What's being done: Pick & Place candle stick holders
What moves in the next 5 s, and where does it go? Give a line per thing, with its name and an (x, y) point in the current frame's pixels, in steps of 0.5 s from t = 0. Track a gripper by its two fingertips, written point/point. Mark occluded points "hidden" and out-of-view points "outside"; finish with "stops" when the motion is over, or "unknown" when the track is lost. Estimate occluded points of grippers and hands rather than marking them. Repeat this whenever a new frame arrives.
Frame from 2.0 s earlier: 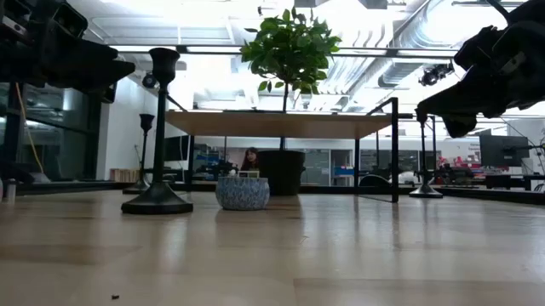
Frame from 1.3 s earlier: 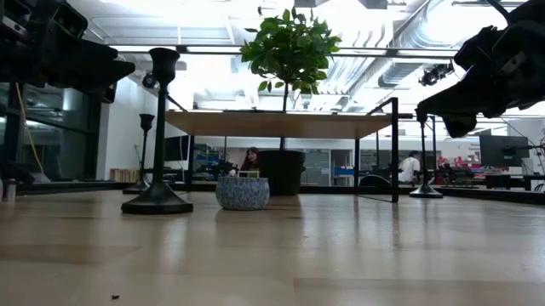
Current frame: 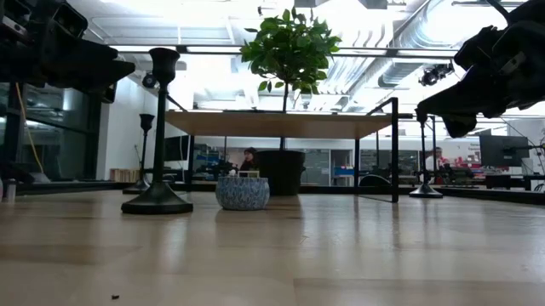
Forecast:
robot's right gripper: (419, 107)/(419, 107) (419, 107)/(419, 107) (417, 107)/(417, 107) (408, 111)/(408, 111) (410, 121)/(410, 121) (413, 123)/(413, 123) (422, 120)/(424, 120) (438, 115)/(449, 114) (434, 121)/(452, 119) (428, 120)/(445, 120) (425, 120)/(441, 121)

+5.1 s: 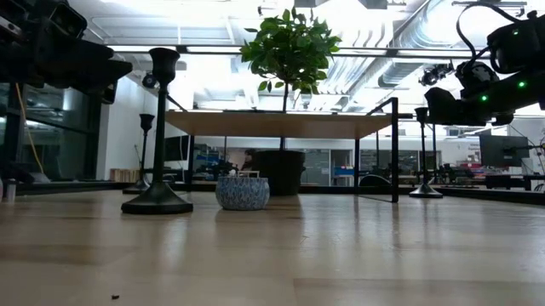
robot's right gripper: (426, 120)/(442, 120) (429, 130)/(445, 133) (420, 144)/(436, 145) (416, 141)/(432, 142) (416, 141)/(432, 142) (416, 139)/(432, 141) (415, 134)/(431, 137) (415, 134)/(430, 137) (412, 136)/(426, 139) (401, 142)/(414, 145) (396, 133)/(412, 135)

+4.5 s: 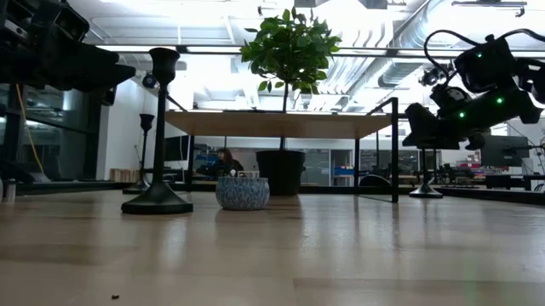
black candlestick holder: (424, 153) (424, 153) (424, 153) (424, 153) (424, 153) (424, 153) (424, 153) (422, 144) (415, 118) (407, 85) (395, 60)
robot's right gripper: (401, 142)/(414, 145) (396, 133)/(412, 135) (418, 135)/(437, 135) (412, 133)/(429, 134) (409, 129)/(425, 131) (412, 128)/(421, 130) (415, 128)/(417, 128) (413, 123)/(415, 123) (403, 94)/(405, 94) (395, 59)/(397, 59) (385, 31)/(387, 32)

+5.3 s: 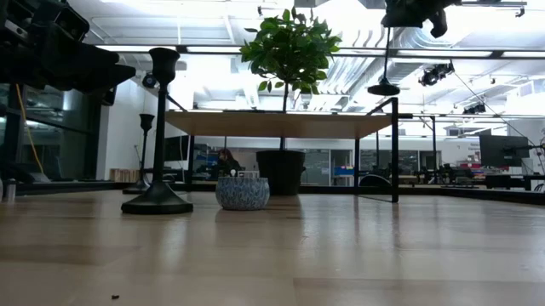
black candlestick holder: (387, 49) (365, 50) (348, 69) (347, 84) stops
robot's right gripper: (380, 20)/(381, 21) (354, 20)/(355, 21) (333, 46)/(334, 47) (333, 59)/(335, 60) (333, 62)/(334, 63) (333, 59)/(334, 60) (335, 62)/(337, 63) (335, 63)/(337, 64) (334, 66)/(338, 68) (333, 65)/(341, 69) (338, 54)/(351, 62)

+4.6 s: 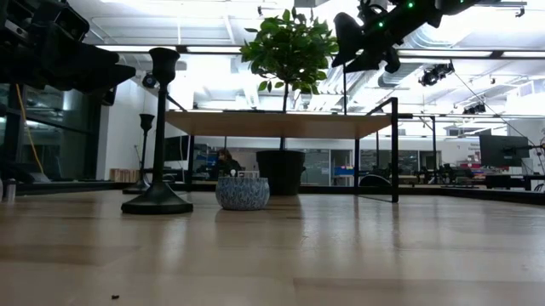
robot's left gripper: (132, 74)/(116, 62) (132, 74)/(116, 62) (132, 74)/(116, 62) (132, 74)/(116, 62) (132, 74)/(115, 62) (132, 72)/(116, 60) (132, 72)/(116, 60) (132, 72)/(116, 60) (144, 74)/(141, 65) (122, 106)/(133, 104) (117, 111)/(131, 112)
robot's right gripper: (332, 64)/(342, 69) (341, 53)/(353, 60) (354, 44)/(366, 53) (356, 33)/(365, 43) (366, 21)/(375, 32) (364, 57)/(372, 70) (366, 65)/(373, 77) stops

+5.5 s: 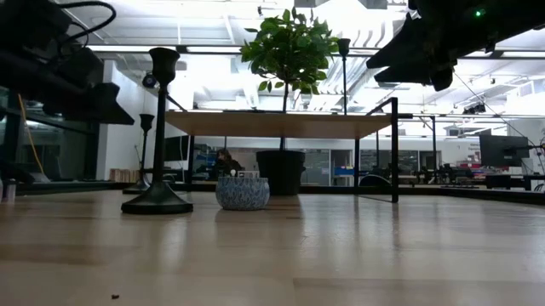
robot's left gripper: (116, 117)/(133, 119) (122, 121)/(138, 126) (119, 122)/(135, 130) (123, 118)/(139, 125) (128, 126)/(143, 133) (131, 135)/(144, 139) (135, 134)/(147, 137) (138, 142)/(150, 145) (142, 144)/(151, 146) (145, 144)/(147, 145) (150, 140)/(150, 140)

